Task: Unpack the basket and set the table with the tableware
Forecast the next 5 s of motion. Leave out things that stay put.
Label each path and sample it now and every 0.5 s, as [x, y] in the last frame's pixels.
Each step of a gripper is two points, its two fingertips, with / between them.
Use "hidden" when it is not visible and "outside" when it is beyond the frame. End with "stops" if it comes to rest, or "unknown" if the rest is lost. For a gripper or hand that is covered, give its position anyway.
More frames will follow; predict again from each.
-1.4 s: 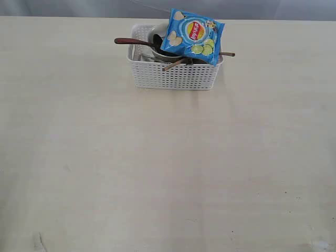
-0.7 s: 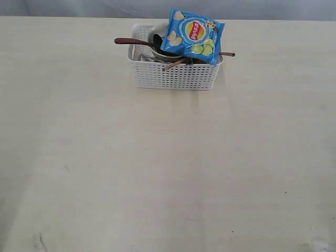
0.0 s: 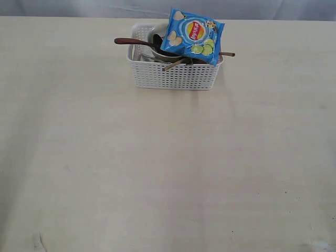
blue chip bag: [193, 36] [193, 36] [193, 36] [193, 36] [193, 36] [193, 36] [193, 36] [193, 34] [212, 9] [285, 41] [291, 61]
robot's left gripper: outside outside outside outside [136, 20]/[152, 26] [165, 23]/[186, 31] [166, 31]/[185, 38] [175, 34]/[175, 34] outside [264, 41]/[264, 41] [272, 54]/[272, 54]

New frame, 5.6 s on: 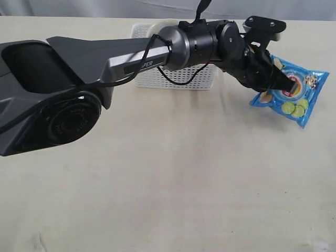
blue chip bag: [290, 90] [281, 102] stops
robot's left gripper: [270, 84]/[270, 85] [261, 87]/[276, 94] [273, 63]/[291, 70] [295, 46]/[296, 47] [253, 11]/[253, 11] outside [33, 58]/[33, 58] outside outside outside outside
robot's right gripper: outside outside outside outside outside outside outside outside outside [247, 42]/[248, 42] [252, 25]/[277, 15]

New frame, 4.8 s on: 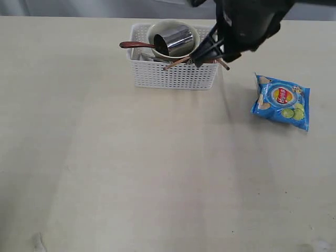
robot's left gripper: outside outside [6, 97]/[6, 97] stops
robot's right gripper: [232, 51]/[256, 36] [252, 9]/[272, 15] [240, 14]/[259, 25] [222, 33]/[242, 44] [216, 32]/[237, 41] [202, 44]/[224, 48] [163, 19]/[180, 16] [135, 40]/[143, 22] [135, 55]/[137, 33] [132, 58]/[133, 40] [129, 56]/[131, 41]

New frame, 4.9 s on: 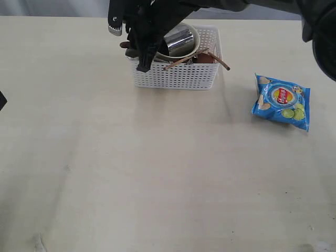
brown wooden spoon: [151, 47] [150, 47] [150, 47] [149, 42] [147, 36] [153, 28] [169, 16] [234, 33] [297, 64] hidden [313, 196]
steel cup: [174, 41] [184, 44] [186, 45] [183, 44] [178, 43] [176, 42] stops
pale ceramic bowl: [173, 40] [183, 42] [185, 43] [183, 45] [180, 47] [178, 48] stops
robot's right gripper: [129, 57]/[131, 41] [129, 49]/[129, 44] [128, 49]/[129, 44] [125, 42]/[126, 37] [120, 31]/[121, 26] [116, 22]/[117, 17] outside outside [276, 69]/[283, 64] outside [305, 154]/[311, 152]

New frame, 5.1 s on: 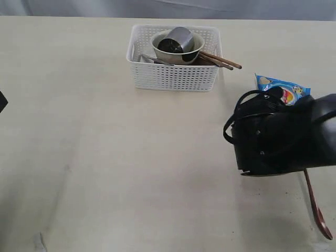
steel cup: [175, 42] [175, 42] [175, 42] [175, 42] [175, 42] [175, 42] hidden hidden [176, 41] [179, 35] [180, 37]
robot's right gripper: [298, 149]/[304, 147] [296, 152]/[302, 150] [292, 153]/[307, 147] [268, 139]/[283, 133] [228, 41]/[230, 40] [190, 34]/[207, 23] [171, 43]/[187, 25] [177, 43]/[187, 32] [182, 35]/[183, 34] [185, 17]/[187, 16] [196, 4]/[197, 3]

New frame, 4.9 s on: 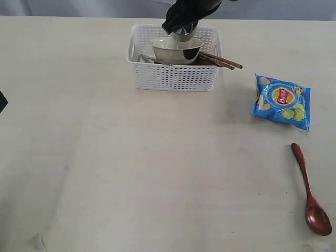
steel cup: [183, 27] [168, 75] [154, 113] [150, 112] [145, 110] [143, 111] [142, 110] [141, 108] stops
robot's right gripper: [195, 8]/[196, 7] [188, 13]/[190, 12] [168, 99]/[169, 98] [155, 97]/[156, 96] [159, 95]/[160, 94] [156, 97]/[157, 96] [155, 96]/[157, 95] [151, 97]/[159, 93] [145, 96]/[161, 89] [148, 40]/[168, 32] [181, 39]/[203, 31]

